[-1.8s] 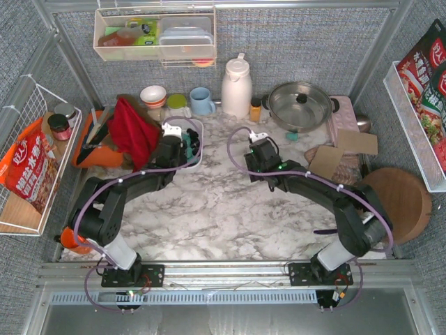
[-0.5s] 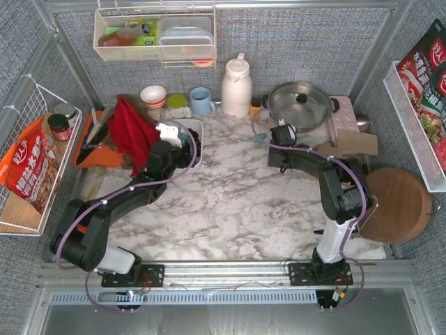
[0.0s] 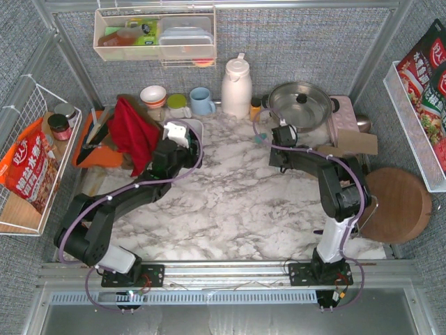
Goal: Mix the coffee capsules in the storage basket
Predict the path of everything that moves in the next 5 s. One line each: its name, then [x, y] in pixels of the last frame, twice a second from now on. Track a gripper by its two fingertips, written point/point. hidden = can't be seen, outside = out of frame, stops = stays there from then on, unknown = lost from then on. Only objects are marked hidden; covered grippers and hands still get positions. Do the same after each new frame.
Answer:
teal coffee capsule: hidden hidden hidden [228, 174] [226, 175] [217, 169] [203, 160] hidden hidden hidden [186, 140]
robot's left gripper: [187, 149]/[204, 152] [197, 153]/[213, 160] [213, 168]/[226, 188] [221, 165]/[234, 187] [227, 168]/[236, 185] [225, 167]/[233, 179] [191, 139]/[204, 145] [183, 146]/[194, 149] [178, 151]/[196, 154] [174, 147]/[196, 149] [174, 146]/[197, 149]
robot's right gripper: [274, 161]/[281, 162] [274, 158]/[279, 158] [237, 174]/[242, 172] [226, 180]/[231, 177] [223, 181]/[227, 178] [222, 179]/[231, 172] [241, 168]/[253, 162] [255, 158]/[270, 155] [258, 131]/[274, 130] [254, 127]/[268, 126] [250, 136]/[265, 135]

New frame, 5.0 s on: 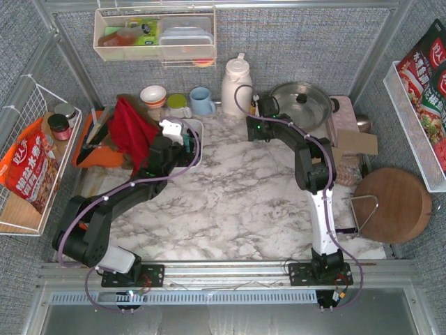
teal coffee capsule: hidden hidden hidden hidden [259, 137] [259, 137] [260, 137] hidden [233, 170] [229, 172] [225, 170]
robot's left gripper: [175, 146]/[197, 149] [176, 145]/[198, 149] [176, 147]/[198, 151] [180, 148]/[201, 152] [183, 147]/[204, 153] [184, 147]/[204, 153] [185, 147]/[205, 153] [190, 147]/[210, 156] [213, 159]/[226, 181] [224, 162]/[234, 187] [229, 168]/[234, 179]
robot's right gripper: [250, 138]/[264, 136] [252, 137]/[264, 137] [253, 134]/[259, 135] [254, 131]/[260, 132] [256, 132]/[259, 133] [254, 132]/[264, 133] [258, 133]/[263, 133] [252, 137]/[258, 137] [232, 168]/[237, 166] [225, 177]/[229, 174] [223, 176]/[227, 173]

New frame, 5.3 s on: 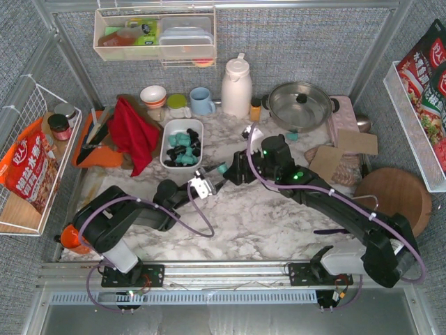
teal coffee capsule: [222, 168] hidden hidden hidden [188, 151] stops
teal coffee capsule: [292, 136] [292, 136] hidden hidden hidden hidden hidden [269, 137] [269, 137] [268, 138] [263, 138]
robot's left gripper: [225, 163]/[232, 175] [193, 138]/[204, 144] [186, 144]/[196, 148] [178, 144]/[199, 151] [180, 143]/[200, 151] [181, 144]/[201, 152] [181, 145]/[201, 153] [181, 145]/[201, 153] [181, 145]/[201, 153] [181, 146]/[201, 154] [192, 145]/[210, 158]
robot's right gripper: [224, 174]/[233, 169] [255, 157]/[269, 156] [278, 137]/[296, 142] [278, 130]/[297, 137] [282, 122]/[301, 129] [277, 126]/[295, 134] [254, 132]/[273, 134] [259, 129]/[279, 131] [262, 133]/[275, 134] [265, 133]/[272, 134] [255, 136]/[262, 136]

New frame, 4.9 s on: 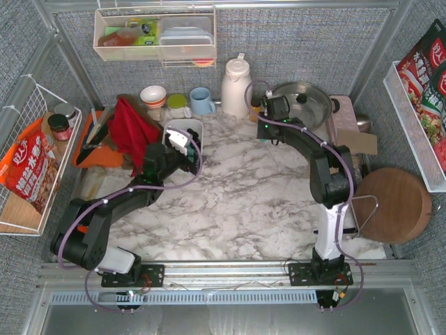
teal coffee capsule: [263, 138] hidden hidden [221, 158] [217, 155] [201, 147] hidden hidden [193, 144] stops
robot's left gripper: [188, 145]/[206, 156] [211, 149]/[225, 168] [215, 147]/[230, 169] [217, 149]/[229, 167] [219, 153]/[226, 164] [187, 132]/[198, 139] [184, 132]/[194, 136] [181, 136]/[200, 143] [155, 134]/[179, 139] [117, 167]/[143, 161] [125, 166]/[149, 162]
robot's right gripper: [258, 134]/[266, 134] [231, 149]/[237, 148] [219, 160]/[225, 158] [217, 160]/[223, 159] [216, 160]/[225, 157] [240, 159]/[257, 152] [262, 165]/[285, 157] [275, 162]/[300, 156] [309, 175]/[333, 179] [299, 177]/[321, 181] [290, 167]/[312, 167]

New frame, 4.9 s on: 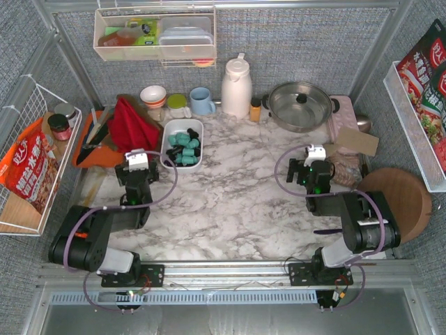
robot's left gripper: [124, 169]/[148, 164] [122, 177]/[145, 174] [105, 167]/[128, 158] [109, 169]/[132, 162] stops

